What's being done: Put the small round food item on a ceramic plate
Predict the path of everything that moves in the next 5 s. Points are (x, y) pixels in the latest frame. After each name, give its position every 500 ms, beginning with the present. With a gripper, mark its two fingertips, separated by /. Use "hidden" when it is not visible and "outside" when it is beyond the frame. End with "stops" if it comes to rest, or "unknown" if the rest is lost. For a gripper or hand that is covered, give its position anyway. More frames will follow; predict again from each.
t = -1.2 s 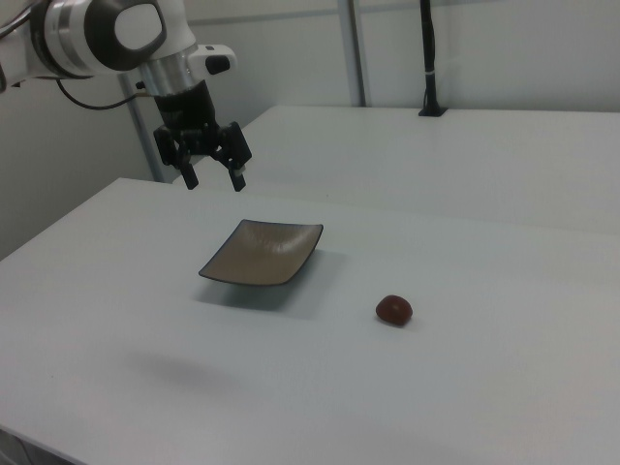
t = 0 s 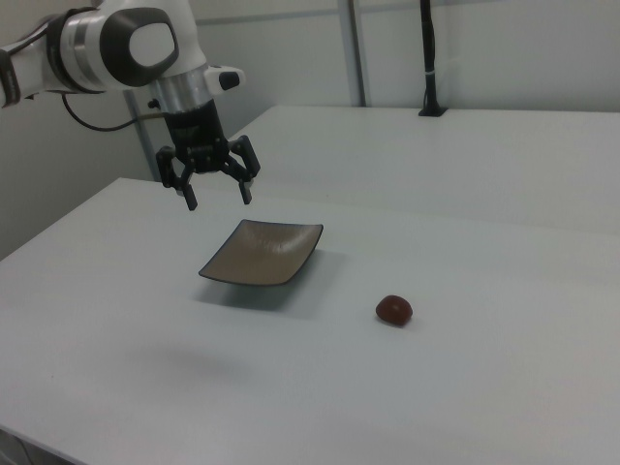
small round reddish-brown food item: (394, 310) (394, 310) (394, 310) (394, 310) (394, 310) (394, 310) (394, 311) (393, 312) (384, 302) (357, 265) (325, 230)
gripper: (247, 202)/(197, 208) (272, 215)/(220, 232) (330, 232)/(282, 252) (388, 248)/(349, 275) (403, 269)/(367, 297) (409, 287)/(383, 311) (407, 298)/(390, 315) (405, 306)/(392, 320) (400, 312)/(397, 316) (389, 287)/(385, 290) (330, 227)/(325, 229)

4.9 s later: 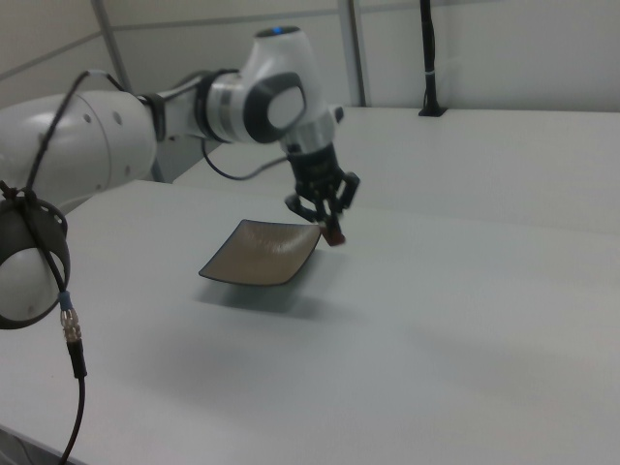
small round reddish-brown food item: (332, 232) (272, 210) (264, 229) (262, 248) (264, 257) stops
gripper: (336, 232)/(331, 234) (270, 211)/(265, 211) (251, 229)/(247, 229) (262, 251)/(259, 251) (268, 259)/(259, 260) (281, 253)/(244, 259) (279, 224)/(241, 230) (238, 177)/(195, 178) (206, 176)/(161, 173) stops

